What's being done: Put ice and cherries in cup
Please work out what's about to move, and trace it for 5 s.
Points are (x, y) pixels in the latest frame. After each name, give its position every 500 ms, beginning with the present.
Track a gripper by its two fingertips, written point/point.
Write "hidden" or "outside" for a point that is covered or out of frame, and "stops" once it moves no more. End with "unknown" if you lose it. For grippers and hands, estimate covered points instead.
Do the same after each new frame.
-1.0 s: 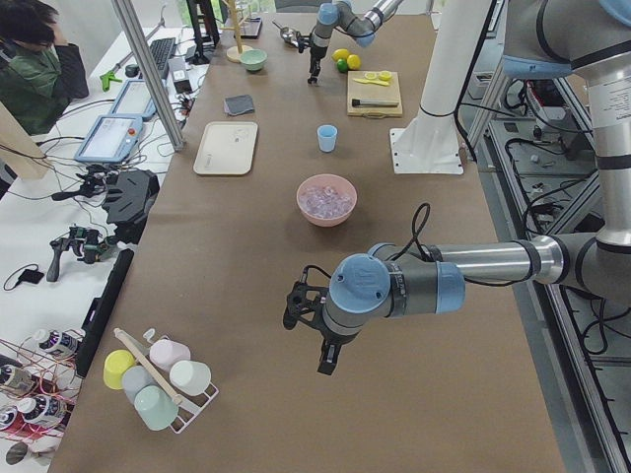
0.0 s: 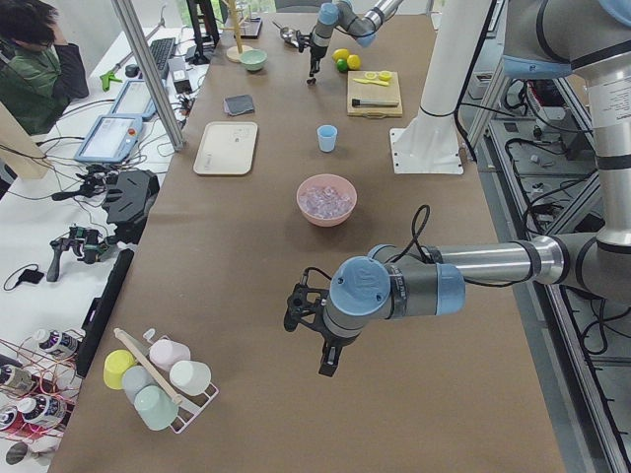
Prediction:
small dark red cherry: (312, 82) (306, 90) (309, 99) (319, 108) (328, 116) hidden hidden hidden hidden hidden hidden
robot's left gripper: (326, 363)/(336, 324) (326, 363)/(336, 324) (326, 364)/(336, 325) (328, 365)/(340, 327) (330, 369)/(341, 330) (333, 372)/(344, 333) (335, 366)/(340, 326) (321, 346)/(324, 308) (310, 336)/(312, 301) stops
robot's right gripper: (310, 76)/(310, 76) (303, 82)/(303, 82) (314, 106)/(314, 106) (327, 118)/(327, 118) (328, 120)/(325, 117) (332, 120)/(327, 112) (318, 104)/(315, 94) (310, 75)/(306, 64) (312, 38)/(306, 26) (323, 13)/(318, 1) (322, 4)/outside

